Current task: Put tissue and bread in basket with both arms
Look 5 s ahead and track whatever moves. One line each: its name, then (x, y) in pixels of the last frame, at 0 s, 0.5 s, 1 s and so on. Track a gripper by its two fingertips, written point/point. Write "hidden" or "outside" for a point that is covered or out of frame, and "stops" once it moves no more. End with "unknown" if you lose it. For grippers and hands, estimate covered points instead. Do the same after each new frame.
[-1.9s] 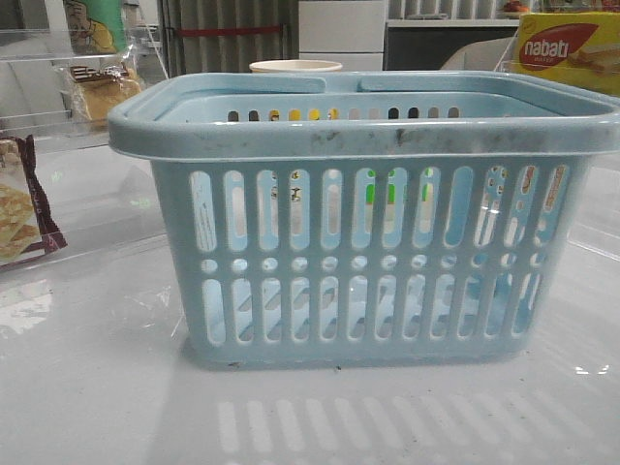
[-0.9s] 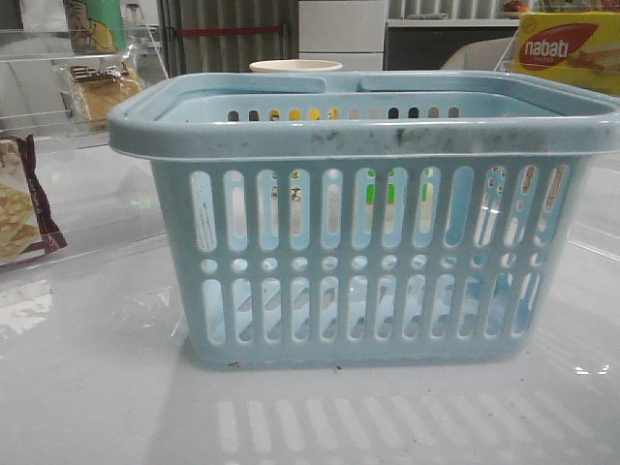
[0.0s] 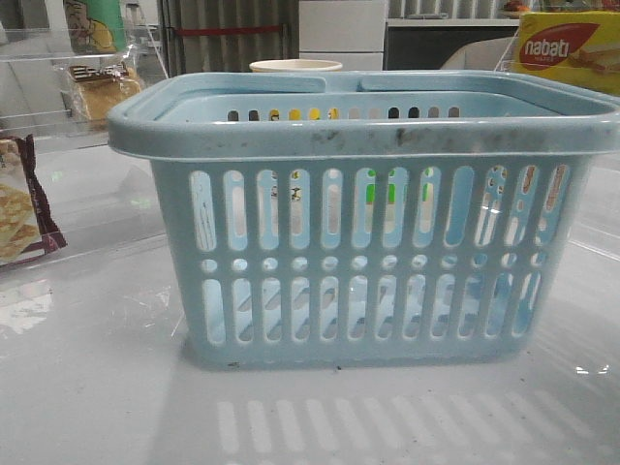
black tissue pack: hidden hidden hidden hidden hidden hidden (462, 58) (452, 190) (452, 286) (455, 297) (455, 297)
right gripper: outside outside outside outside outside outside (432, 73)/(455, 85) (398, 90)/(452, 90) outside outside outside

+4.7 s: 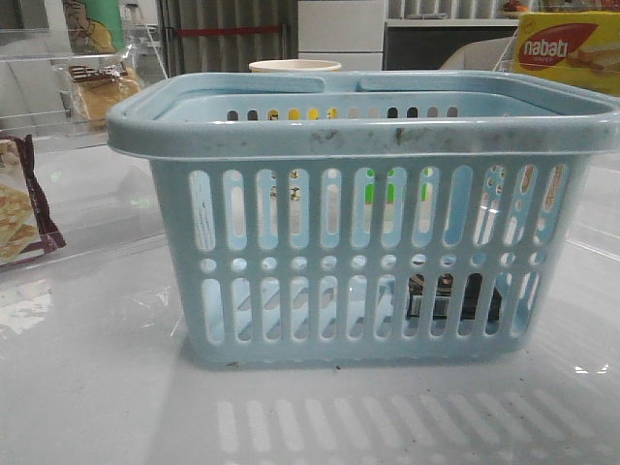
bread in clear wrapper: (103, 92) (103, 92) (103, 92) (103, 92) (104, 91) (106, 89) (80, 45) (164, 73) (275, 130) (315, 184) (309, 202)
left gripper: outside outside outside outside (44, 78)/(102, 81) (77, 89)/(106, 91) (49, 25)/(72, 30) (136, 45)/(162, 50) (252, 94)/(283, 101) (296, 108)/(341, 118) outside

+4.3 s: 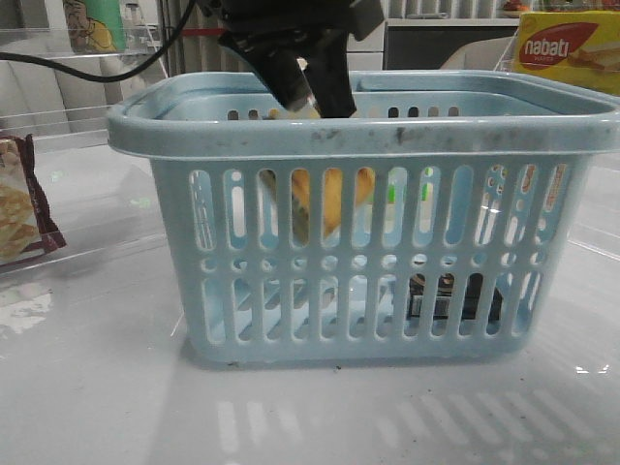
bread in clear wrapper: (318, 176) (312, 195) (306, 214) (299, 232) stops

